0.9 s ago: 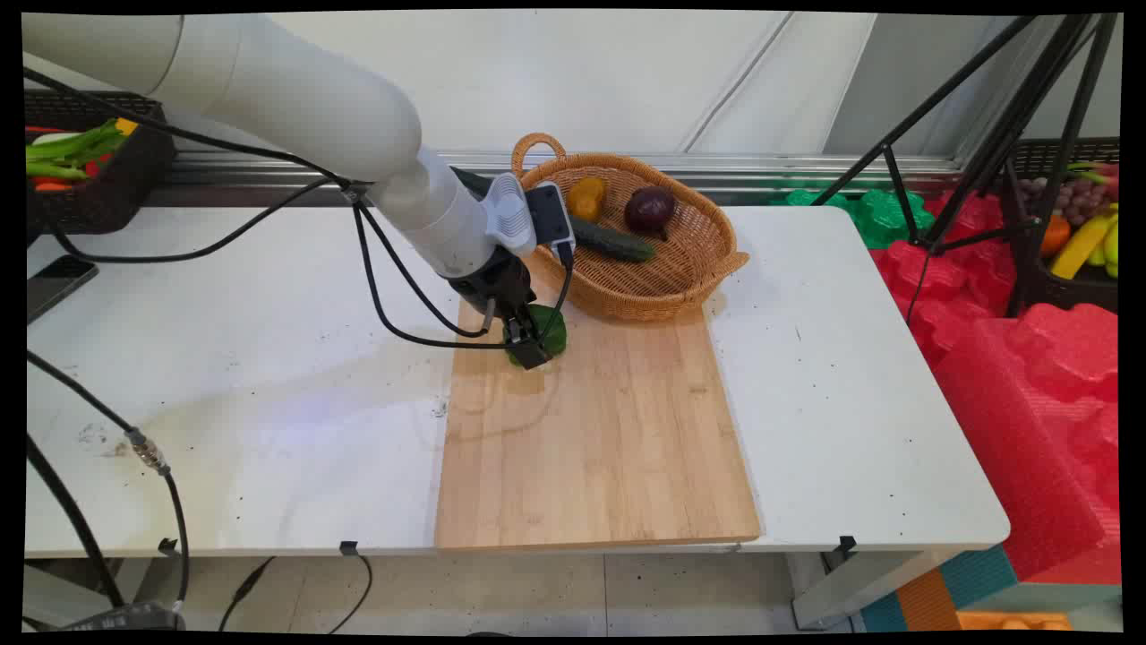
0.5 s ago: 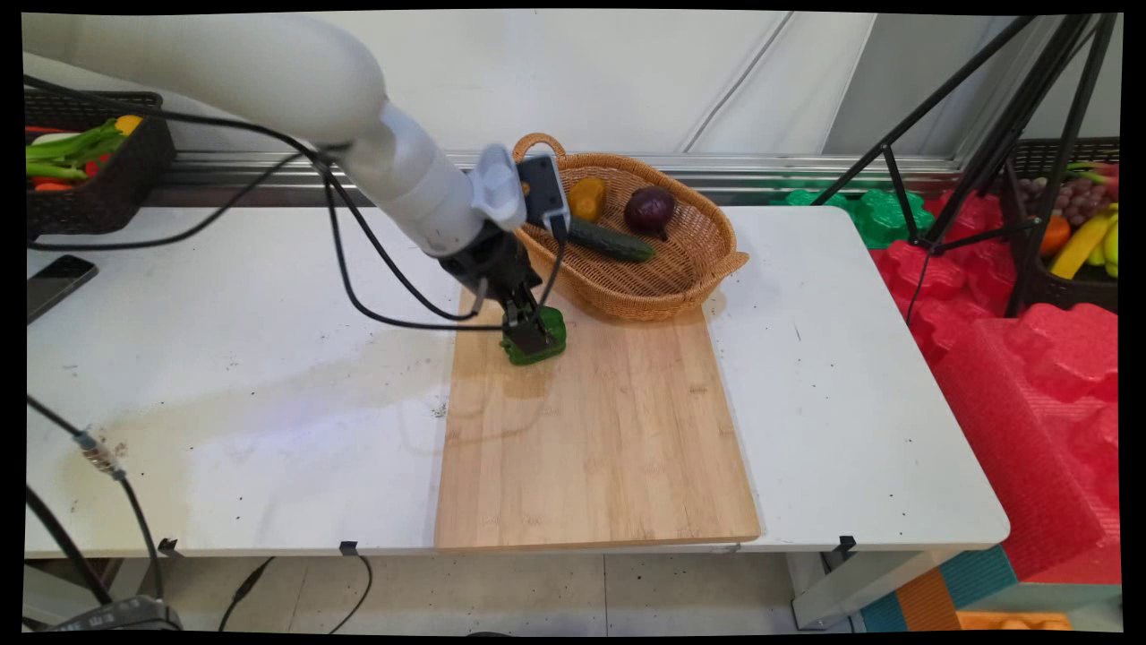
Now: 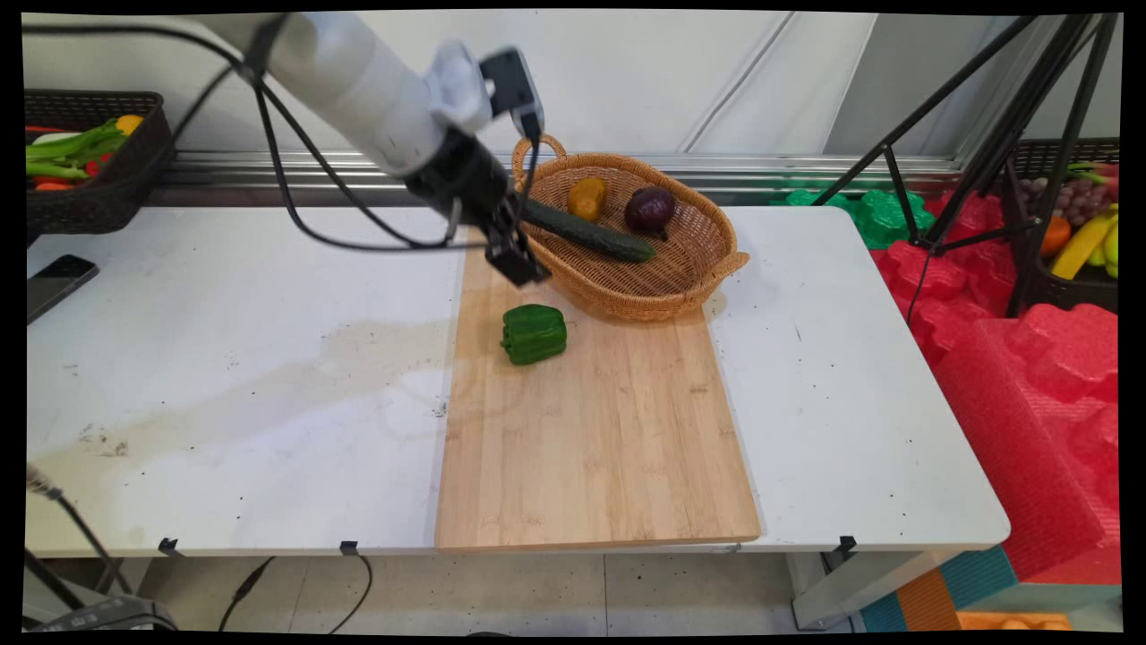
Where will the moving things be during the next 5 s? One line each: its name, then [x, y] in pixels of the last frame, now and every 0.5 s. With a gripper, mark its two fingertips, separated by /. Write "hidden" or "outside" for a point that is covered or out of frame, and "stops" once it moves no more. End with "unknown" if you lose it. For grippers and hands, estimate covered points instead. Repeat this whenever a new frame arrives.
long dark green cucumber: [553, 219] [553, 219] [553, 219] [553, 219] [553, 219] [555, 200] [557, 182] [557, 155] [548, 144] [539, 169] [534, 211]
black two-finger gripper: [523, 285]/[544, 274] [521, 213]/[544, 204] [548, 220]/[562, 208] [571, 243]/[571, 215] [573, 254]/[573, 219] [575, 229]/[576, 200] [576, 204]/[580, 182] [578, 177]/[580, 155] [571, 167]/[576, 144] [569, 191]/[573, 166] [574, 233]/[573, 205]

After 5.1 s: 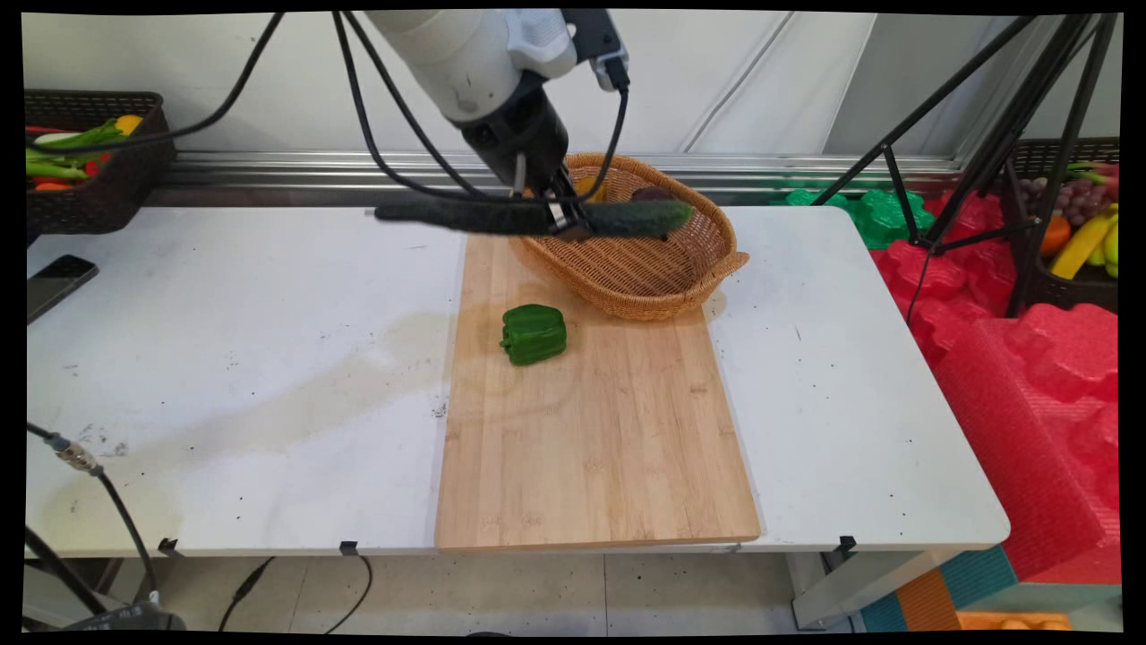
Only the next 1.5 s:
long dark green cucumber: [534, 217] [528, 294] [537, 349] [548, 373]
black two-finger gripper: [575, 238]/[573, 210] [577, 310]/[572, 278] [586, 364]/[578, 332] [593, 387]/[584, 357]

